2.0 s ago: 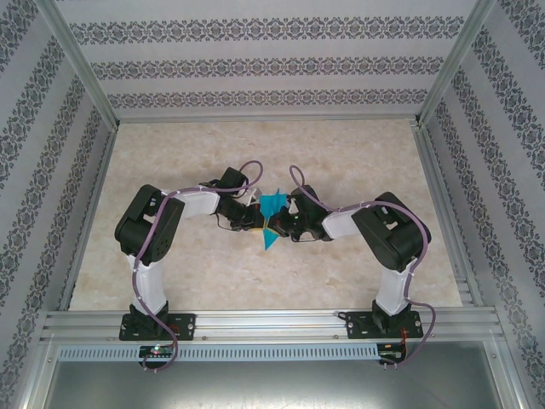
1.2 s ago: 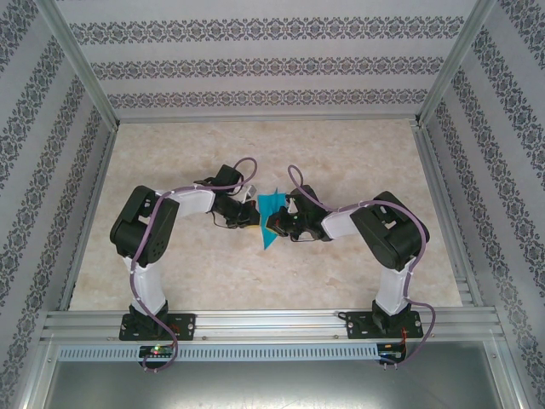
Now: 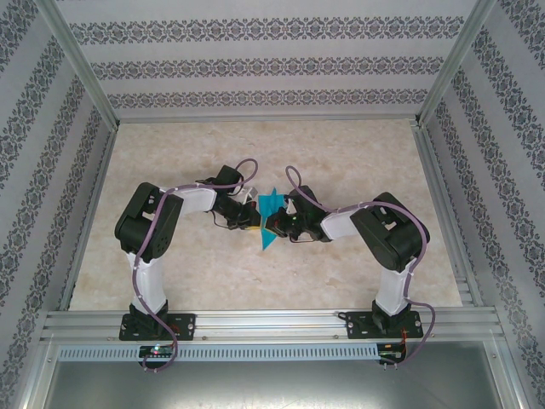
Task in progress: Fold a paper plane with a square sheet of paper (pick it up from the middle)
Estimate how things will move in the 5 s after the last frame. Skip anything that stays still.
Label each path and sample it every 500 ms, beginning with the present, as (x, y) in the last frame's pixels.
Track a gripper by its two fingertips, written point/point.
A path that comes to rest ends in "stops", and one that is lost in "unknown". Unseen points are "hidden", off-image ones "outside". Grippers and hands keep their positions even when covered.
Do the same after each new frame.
robot's left gripper: (261, 227)/(261, 227) (261, 227)/(261, 227) (261, 227)/(261, 227) (261, 227)/(261, 227) (261, 227)/(261, 227) (261, 227)/(262, 227) (261, 227)/(261, 227) (258, 219)/(260, 218) (254, 218)/(261, 216) (257, 209)/(264, 206) (259, 208)/(264, 205)

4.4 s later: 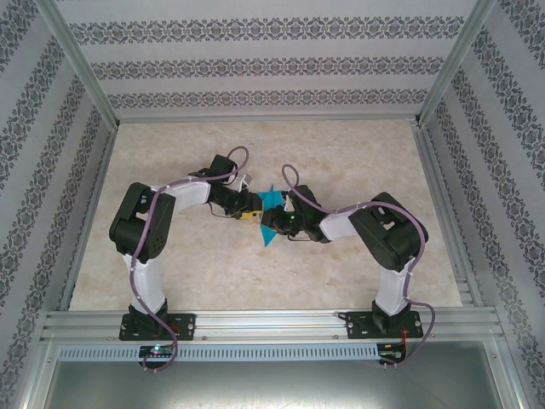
robot's left gripper: (256, 214)/(263, 211) (258, 208)/(264, 204) (255, 212)/(260, 210) (256, 211)/(261, 209) (259, 209)/(259, 208) (258, 211)/(258, 211) (259, 208)/(259, 208) (255, 206)/(259, 205) (265, 205)/(266, 205) (265, 218)/(265, 218) (268, 216)/(268, 216)

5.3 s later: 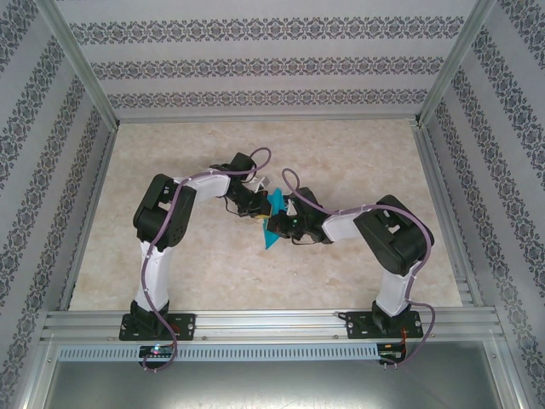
robot's right gripper: (267, 228)/(268, 229) (271, 229)/(273, 230) (268, 237)/(269, 238) (266, 236)/(267, 237) (265, 237)/(266, 237) (263, 239)/(264, 239) (261, 243)/(262, 244) (264, 242)/(265, 243) (281, 219)/(282, 220) (278, 208)/(279, 209) (281, 207)/(282, 207)

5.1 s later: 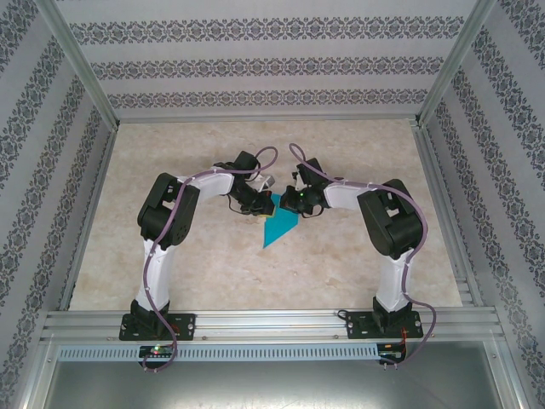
robot's left gripper: (272, 216)/(273, 216) (273, 215)/(273, 215) (273, 215)/(273, 215) (273, 215)/(273, 215) (274, 214)/(274, 214) (274, 214)/(274, 214) (273, 215)/(274, 215) (269, 214)/(273, 214) (276, 228)/(278, 228) (275, 237)/(276, 237) (276, 241)/(277, 241)
robot's right gripper: (283, 206)/(283, 206) (289, 198)/(289, 198) (293, 191)/(293, 191) (284, 195)/(284, 195) (292, 188)/(292, 188) (286, 193)/(287, 193) (280, 207)/(280, 207) stops

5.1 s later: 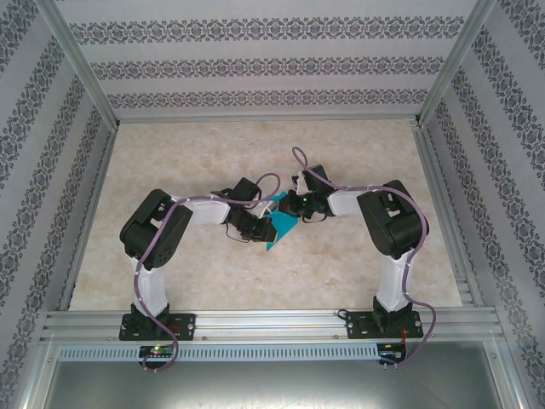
robot's left gripper: (275, 242)/(276, 242) (269, 250)/(270, 250) (266, 252)/(268, 252) (266, 230)/(274, 231) (269, 228)/(275, 228) (270, 225)/(270, 225) (269, 223)/(269, 223) (268, 219)/(268, 219) (266, 218)/(267, 218) (261, 214)/(268, 212) (251, 217)/(261, 215)
robot's right gripper: (279, 209)/(279, 209) (280, 210)/(280, 210) (280, 210)/(281, 210) (282, 204)/(287, 207) (283, 211)/(289, 214) (280, 211)/(287, 215) (274, 210)/(280, 214) (267, 208)/(272, 211) (266, 207)/(269, 210) (266, 205)/(268, 207) (266, 202)/(269, 204)

